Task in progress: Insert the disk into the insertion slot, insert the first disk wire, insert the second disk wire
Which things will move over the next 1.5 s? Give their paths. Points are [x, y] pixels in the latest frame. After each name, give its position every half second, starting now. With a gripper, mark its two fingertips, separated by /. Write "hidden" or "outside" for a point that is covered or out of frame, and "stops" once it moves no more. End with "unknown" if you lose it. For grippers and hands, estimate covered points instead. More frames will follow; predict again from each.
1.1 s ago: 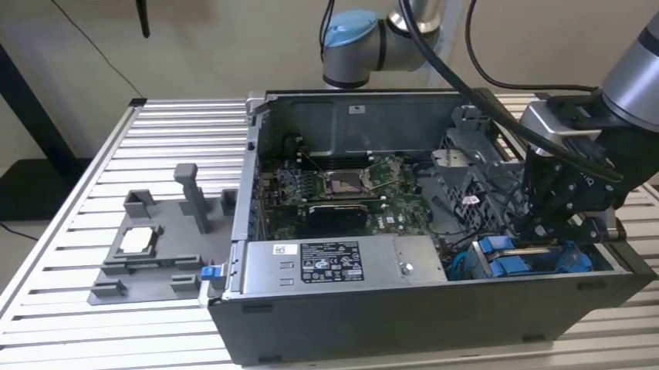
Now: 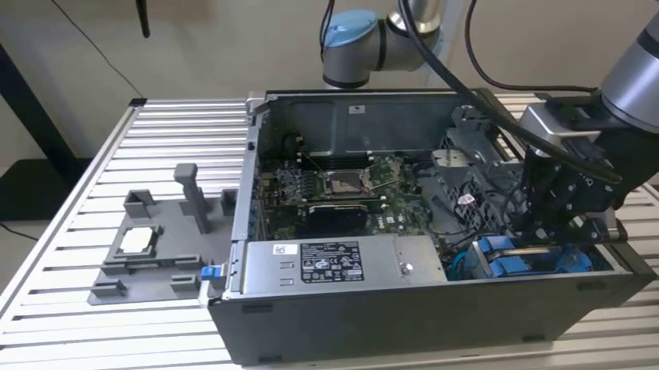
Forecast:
gripper: [521, 232]/[525, 239] [526, 221]/[532, 232] [533, 211]/[539, 222] [539, 203]/[545, 214]

